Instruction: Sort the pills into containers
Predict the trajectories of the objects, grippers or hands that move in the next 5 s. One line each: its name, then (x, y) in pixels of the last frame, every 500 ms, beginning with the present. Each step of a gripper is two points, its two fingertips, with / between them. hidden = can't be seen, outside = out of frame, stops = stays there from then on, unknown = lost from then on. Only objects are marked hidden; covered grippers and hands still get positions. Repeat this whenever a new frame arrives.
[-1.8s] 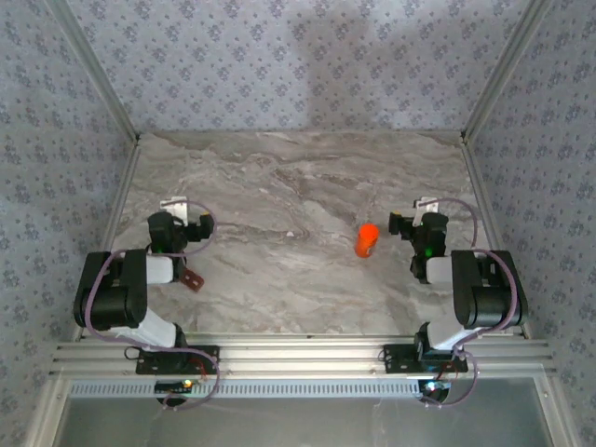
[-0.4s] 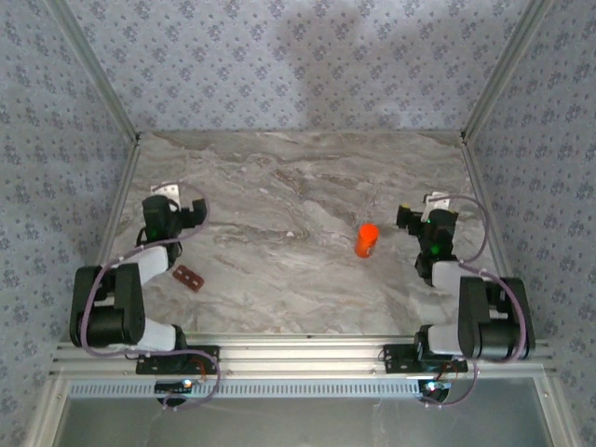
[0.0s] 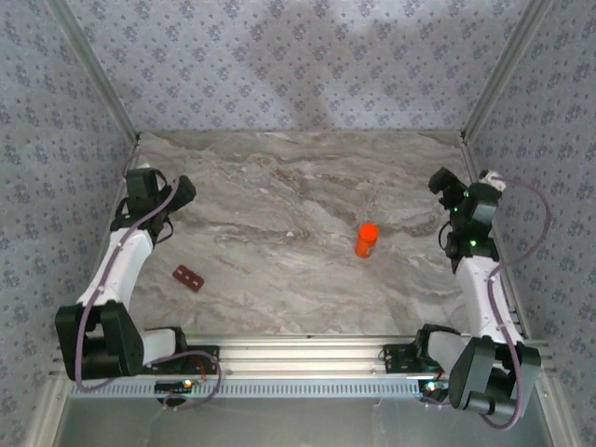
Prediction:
brown pill organizer box: (188, 277) (188, 277) (188, 277) (197, 272) (230, 253) (245, 240) stops
robot's left gripper: (156, 203)/(184, 185) (162, 273)/(183, 243) (174, 288)/(197, 261) (188, 277)/(211, 253) (221, 253)/(249, 236) (242, 237)/(270, 222) (188, 233)/(208, 207) (184, 235)/(199, 208) stops
robot's right gripper: (444, 172)/(469, 194) (310, 198)/(343, 195) (285, 224)/(318, 214) (304, 218)/(336, 214) (310, 215)/(342, 213) (315, 213)/(347, 210) (266, 242)/(281, 222) (252, 245)/(263, 226) (253, 247)/(261, 231) stops

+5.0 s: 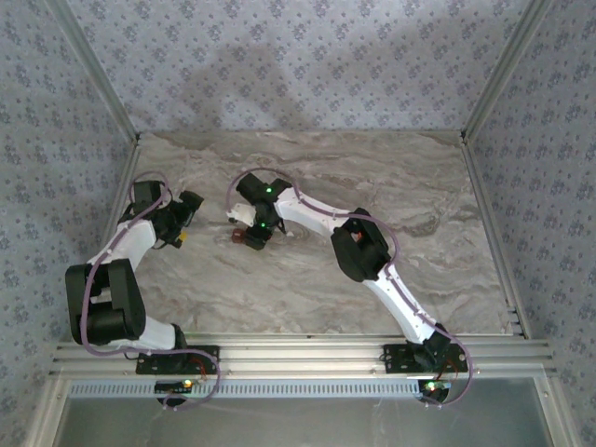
brown pill organizer box: (247, 237) (262, 234) (277, 231) (290, 228) (290, 228) (290, 227) (289, 230) hidden hidden hidden hidden
robot's left gripper: (187, 232)/(200, 205) (200, 228)/(210, 199) (252, 232)/(261, 203) (273, 228)/(281, 199) (278, 224)/(285, 195) (279, 220)/(285, 190) (280, 205)/(284, 175) (258, 218)/(269, 189) (247, 228)/(260, 201) (245, 230)/(261, 204) (241, 226)/(257, 199)
robot's right gripper: (254, 246)/(259, 235) (269, 248)/(276, 240) (287, 239)/(297, 232) (290, 238)/(301, 233) (290, 238)/(301, 233) (291, 237)/(302, 232) (290, 240)/(300, 235) (296, 240)/(307, 237) (296, 250)/(307, 249) (287, 252)/(309, 250) (270, 243)/(291, 241)

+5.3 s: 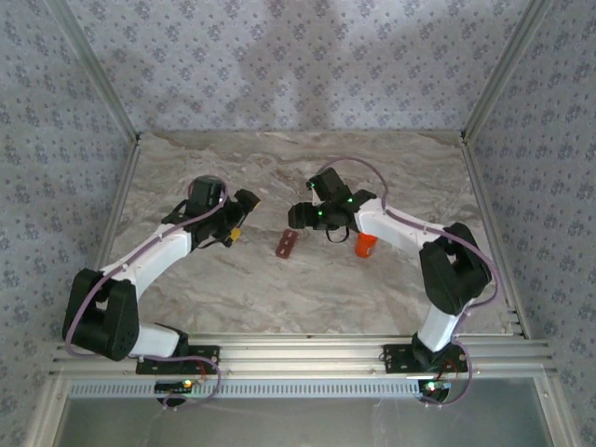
brown pill organizer box: (287, 243) (287, 243) hidden (277, 237) (277, 237) (277, 237) (272, 241) (269, 247) stops
robot's left gripper: (240, 230)/(256, 204) (230, 228)/(245, 200) (223, 223)/(236, 195) (214, 218)/(225, 189) (213, 217)/(223, 188) (223, 221)/(235, 192) (224, 222)/(235, 193) (224, 221)/(236, 192) (217, 221)/(227, 192) stops
robot's right gripper: (292, 221)/(313, 222) (277, 250)/(298, 250) (267, 254)/(289, 255) (242, 238)/(262, 239) (273, 203)/(292, 204) (271, 223)/(288, 224) (269, 236)/(285, 235) (270, 256)/(290, 251) (261, 252)/(283, 244) (265, 258)/(285, 251) (264, 256)/(282, 250)

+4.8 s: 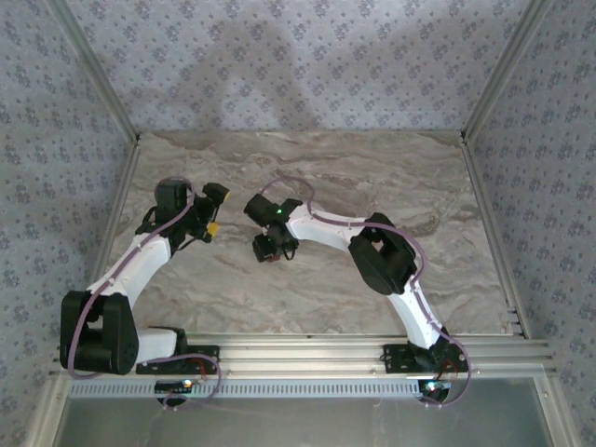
brown pill organizer box: (269, 247) (269, 247) (271, 247) (284, 222) (280, 226) (277, 229) (277, 230) stops
robot's left gripper: (217, 224)/(227, 195) (218, 223)/(226, 194) (219, 223)/(227, 194) (250, 226)/(256, 197) (263, 223)/(269, 194) (266, 222)/(272, 193) (266, 222)/(272, 194) (269, 221)/(276, 192) (265, 224)/(273, 196) (267, 230)/(276, 202) (268, 226)/(277, 198)
robot's right gripper: (264, 256)/(282, 249) (265, 256)/(281, 250) (269, 256)/(279, 251) (282, 233)/(292, 230) (279, 238)/(288, 234) (275, 241)/(284, 237) stops

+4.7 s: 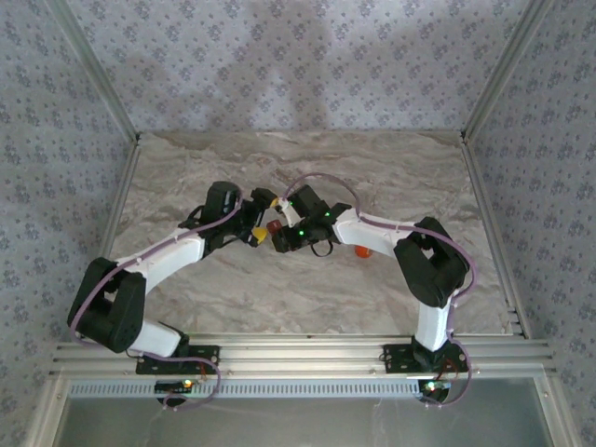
brown pill organizer box: (277, 234) (278, 235) (278, 236) (280, 237) (287, 241) (294, 245) (299, 248) stops
robot's left gripper: (267, 229)/(277, 201) (269, 226)/(278, 198) (277, 220)/(286, 192) (260, 211)/(270, 182) (238, 234)/(253, 207) (236, 236)/(252, 210) (240, 236)/(256, 209) (272, 243)/(288, 216) (285, 251)/(300, 224) (288, 253)/(304, 225) (288, 256)/(304, 228)
robot's right gripper: (277, 245)/(286, 241) (276, 245)/(286, 241) (278, 246)/(288, 243) (280, 252)/(289, 246) (293, 265)/(299, 256) (301, 263)/(312, 243) (311, 252)/(325, 235) (307, 239)/(322, 236) (309, 243)/(323, 242) stops

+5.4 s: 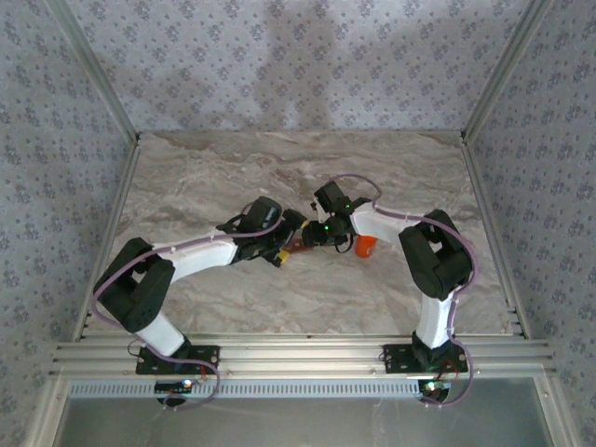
robot's left gripper: (288, 252)/(303, 224) (285, 235)/(299, 207) (284, 239)/(298, 212) (287, 228)/(301, 201) (270, 204)/(289, 181) (214, 206)/(229, 179) (207, 213)/(224, 186) (201, 215)/(215, 186) (213, 220)/(228, 192) (227, 224)/(240, 196) (253, 231)/(267, 203)
robot's right gripper: (308, 242)/(322, 241) (307, 242)/(322, 241) (307, 242)/(322, 241) (307, 242)/(321, 241) (303, 233)/(323, 231) (291, 236)/(322, 231) (282, 244)/(313, 238) (290, 250)/(321, 245) (295, 247)/(327, 245) (342, 202)/(378, 204) (356, 230)/(387, 230)

